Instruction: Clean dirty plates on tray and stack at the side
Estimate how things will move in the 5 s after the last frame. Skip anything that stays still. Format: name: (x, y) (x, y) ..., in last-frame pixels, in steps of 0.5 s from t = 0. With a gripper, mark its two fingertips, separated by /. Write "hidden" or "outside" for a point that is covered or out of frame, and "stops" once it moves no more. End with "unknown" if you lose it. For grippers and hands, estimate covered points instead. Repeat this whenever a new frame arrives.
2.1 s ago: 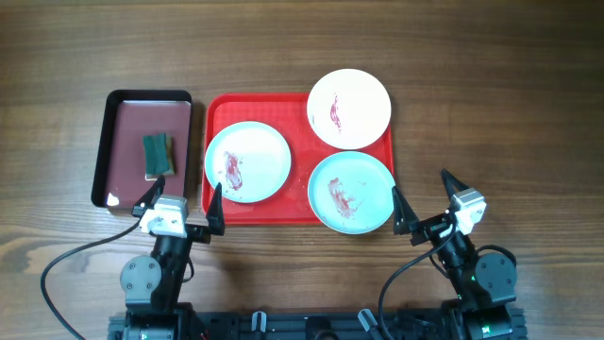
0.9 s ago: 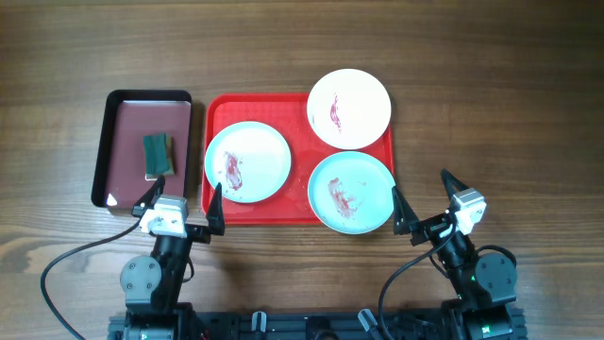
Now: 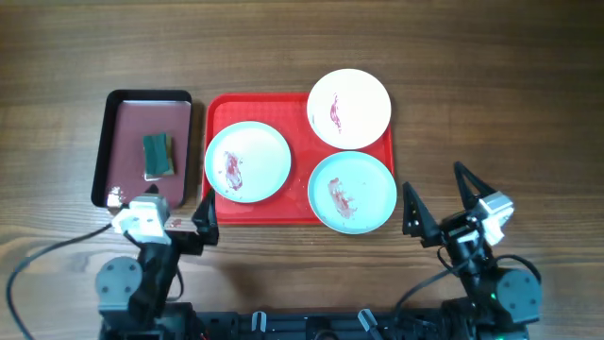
green and yellow sponge: (159, 155) (159, 155) (159, 155) (159, 155) (159, 155) (160, 157) (164, 158) (165, 159) (150, 162) (195, 147) (226, 157)
light blue plate: (247, 161) (247, 161) (247, 161) (247, 161) (247, 161) (247, 159) (247, 159) (246, 159) (243, 160) (258, 156) (260, 157)
robot's left gripper: (158, 184)/(210, 186) (142, 171)/(200, 165) (155, 126)/(207, 113) (72, 147)/(120, 116) (109, 162)/(150, 137) (134, 156)/(165, 142) (166, 155)/(172, 153) (166, 152)/(166, 152) (146, 155)/(146, 155) (192, 137)/(192, 137) (238, 151)/(238, 151)
robot's right gripper: (406, 181)/(455, 162) (399, 130)/(451, 111) (315, 112)/(351, 106) (284, 143)/(300, 141) (284, 150)/(285, 149) (284, 146)/(285, 146) (284, 146)/(284, 146) (284, 146)/(284, 146) (280, 147)/(280, 147) (298, 152)/(299, 152) (305, 148)/(306, 148)

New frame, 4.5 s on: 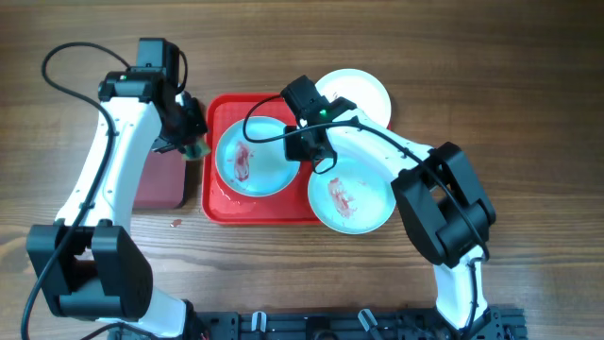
green and yellow sponge: (195, 147) (226, 157) (257, 166) (249, 170) (237, 153) (228, 152) (255, 161) (244, 142) (240, 175) (253, 173) (270, 146)
light blue plate: (258, 156) (260, 157) (262, 158) (250, 159) (250, 151) (248, 152) (251, 151) (249, 151) (248, 165) (254, 160) (259, 142)
robot's left gripper: (192, 137)/(192, 137) (238, 151)/(238, 151) (268, 164)/(268, 164) (245, 167)/(245, 167) (254, 150)/(254, 150) (213, 154)/(213, 154) (270, 155)/(270, 155) (233, 143)/(233, 143) (239, 174)/(239, 174) (255, 177)/(255, 177) (266, 140)/(266, 140)
robot's right gripper: (298, 152)/(299, 152) (305, 148)/(306, 148) (302, 151)/(302, 151) (291, 154)/(292, 154) (289, 150)/(289, 150) (284, 154)/(285, 154) (290, 150)/(290, 150) (286, 152)/(286, 152) (285, 154)/(285, 154) (288, 150)/(289, 150) (294, 144)/(295, 144)

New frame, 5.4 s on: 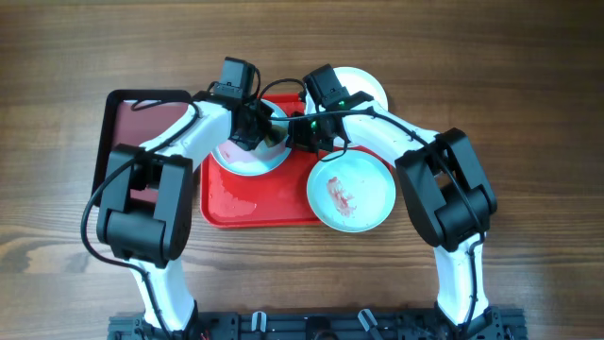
green and yellow sponge: (273, 134) (273, 135) (242, 145) (225, 152) (227, 155) (223, 152) (232, 144) (237, 144) (247, 144) (264, 158) (276, 151)
light blue plate: (251, 138) (249, 144) (249, 151) (248, 155) (250, 151) (255, 142) (259, 141) (259, 141) (259, 144) (258, 154) (254, 150)
robot's left gripper: (268, 130)/(268, 130) (266, 129)/(266, 129) (223, 152)/(223, 152) (221, 143)/(221, 143) (217, 146)/(218, 146) (217, 142)/(217, 142) (230, 140)/(230, 140) (227, 134)/(227, 134) (238, 131)/(238, 131) (254, 158)/(254, 158) (281, 155)/(281, 155)
robot's right gripper: (288, 146)/(288, 146) (285, 149)/(286, 149) (281, 151)/(281, 151) (283, 141)/(297, 137) (273, 132)/(279, 128) (295, 137)/(295, 137) (297, 141)/(297, 141) (297, 141)/(297, 141) (296, 141)/(297, 141) (292, 144)/(293, 144) (288, 144)/(289, 144)

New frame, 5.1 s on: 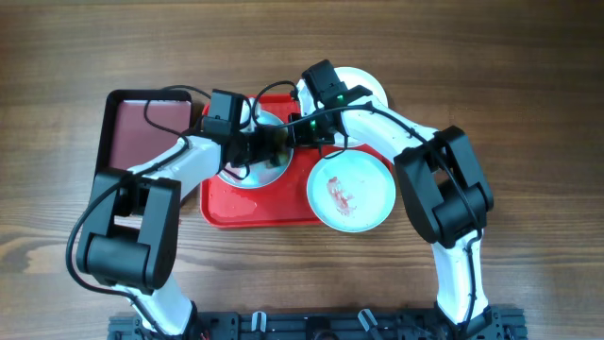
green and yellow sponge: (277, 149) (261, 150) (276, 168) (244, 168) (224, 158) (257, 150) (259, 154) (240, 137) (226, 126) stops
light blue plate: (253, 149) (249, 155) (247, 164) (246, 155) (247, 148) (249, 152) (258, 157) (281, 141) (294, 122) (288, 97) (273, 123)
robot's left gripper: (274, 148)/(274, 148) (240, 152)/(240, 152) (279, 173)/(279, 173) (244, 161)/(244, 161) (219, 154)/(219, 154) (278, 144)/(278, 144) (242, 124)/(242, 124) (231, 114)/(231, 114) (225, 121)/(225, 121) stops
robot's right gripper: (288, 144)/(288, 144) (282, 150)/(282, 150) (283, 151)/(283, 151) (284, 147)/(284, 147) (285, 150)/(286, 150) (291, 149)/(291, 149) (291, 164)/(291, 165) (341, 121)/(342, 121) (330, 111)/(331, 111) (318, 95)/(319, 95) (308, 100)/(308, 100)

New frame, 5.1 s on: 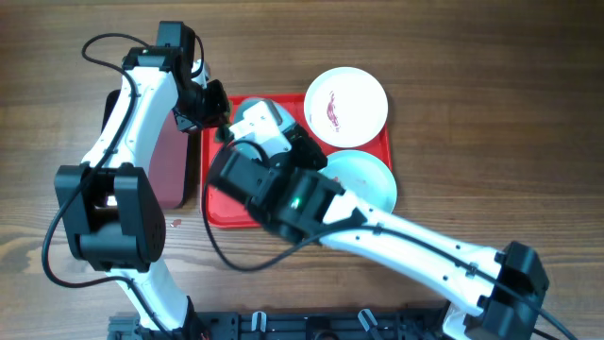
green and yellow sponge: (224, 129) (225, 130) (225, 130) (225, 130) (225, 131) (226, 131) (226, 131) (226, 131) (226, 131) (232, 142) (243, 159)
light blue plate: (268, 135) (285, 137) (301, 112) (288, 138) (374, 123) (449, 124) (457, 140) stops
mint green plate: (351, 191) (351, 191) (351, 191) (351, 191) (351, 191) (351, 191) (351, 191) (351, 191) (334, 187) (309, 181) (288, 175)
robot's right gripper: (296, 123)/(296, 123) (337, 116)/(338, 116) (329, 106)/(329, 106) (322, 105)/(323, 105) (392, 99)/(392, 99) (491, 164)/(492, 165) (454, 133)/(473, 145) (387, 180)/(398, 180) (385, 193)/(386, 193) (306, 179)/(306, 179) (301, 165)/(308, 165)

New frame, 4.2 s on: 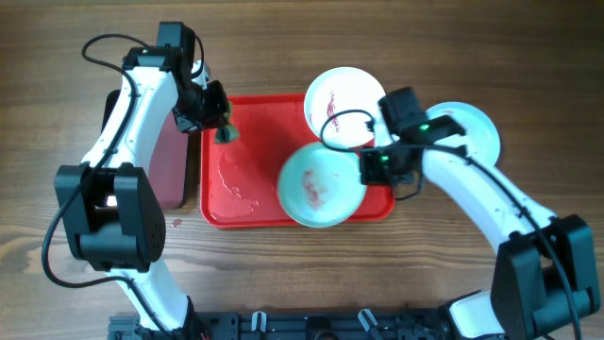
green and yellow sponge: (226, 131) (236, 148) (247, 165) (252, 178) (259, 181) (259, 184) (248, 187) (237, 190) (237, 185) (240, 184) (242, 193)
mint green plate: (322, 184) (300, 178) (279, 173) (271, 165) (262, 164) (257, 166) (257, 173) (257, 180) (255, 180) stops
robot's left gripper: (224, 123)/(225, 123) (224, 121)/(225, 121) (227, 132)/(227, 132) (256, 173)/(256, 173) (299, 186)/(299, 186) (252, 169)/(252, 169) (282, 150)/(283, 150) (225, 184)/(225, 184) (259, 157)/(259, 157) (277, 172)/(277, 172) (237, 189)/(237, 189)
robot's right gripper: (363, 177)/(364, 177) (294, 174)/(309, 175) (306, 162)/(307, 162) (308, 161)/(308, 161) (307, 163)/(308, 163) (298, 166)/(299, 166) (301, 166)/(302, 166) (294, 169)/(294, 169) (294, 165)/(295, 165) (294, 167)/(294, 167) (291, 172)/(291, 172)

